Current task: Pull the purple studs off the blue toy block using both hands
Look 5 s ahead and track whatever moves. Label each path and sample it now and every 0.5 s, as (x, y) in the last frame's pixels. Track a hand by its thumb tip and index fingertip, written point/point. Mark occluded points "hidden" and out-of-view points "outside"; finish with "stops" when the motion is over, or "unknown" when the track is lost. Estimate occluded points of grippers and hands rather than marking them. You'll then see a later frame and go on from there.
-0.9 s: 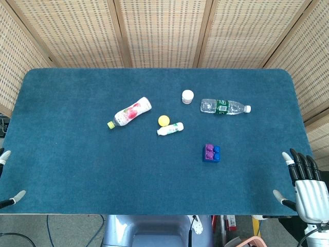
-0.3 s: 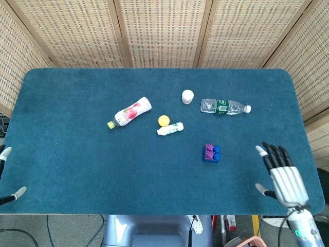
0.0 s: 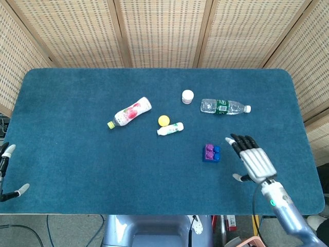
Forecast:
blue toy block: (211, 154) (211, 154) (211, 154) (210, 154) (204, 150) (182, 143) (158, 133) (150, 127) (146, 128) (143, 129) (142, 127)
purple studded toy brick: (209, 152) (209, 152) (209, 152) (209, 151) (203, 148) (184, 141) (163, 130) (156, 124) (152, 125) (149, 126) (149, 123)
left robot hand: (29, 185)/(15, 145) (30, 183)/(17, 144) (30, 183)/(17, 144) (31, 183)/(19, 144) (34, 181)/(23, 142) (54, 168)/(45, 128) (94, 149)/(90, 107) (121, 142)/(123, 100) (136, 141)/(138, 101) (140, 139)/(140, 105) (137, 137)/(139, 104)
right robot hand: (233, 175)/(226, 138) (208, 164)/(200, 136) (209, 164)/(201, 140) (211, 162)/(205, 141) (206, 158)/(202, 139) (185, 152)/(183, 131) (163, 142)/(163, 120) (154, 136)/(156, 114) (150, 136)/(152, 114) (147, 137)/(149, 115) (146, 135)/(149, 113)

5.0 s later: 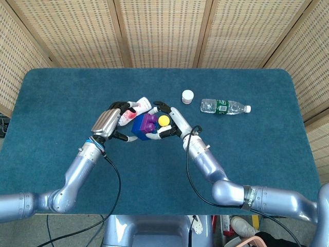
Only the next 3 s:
blue toy block: (142, 127) (145, 127) (145, 127) (131, 125) (106, 128) (92, 144) (94, 157)
purple studded toy brick: (149, 123) (150, 123) (149, 123) (157, 121) (174, 130) (190, 140) (187, 138)
left robot hand: (137, 137)/(139, 104) (142, 139)/(143, 113) (142, 139)/(142, 114) (128, 137)/(126, 113) (101, 139)/(101, 117) (87, 144)/(89, 114) (67, 148)/(61, 109)
right robot hand: (146, 135)/(149, 113) (148, 134)/(150, 113) (147, 135)/(150, 113) (155, 133)/(158, 111) (173, 141)/(175, 120) (195, 150)/(189, 122) (219, 154)/(211, 119)

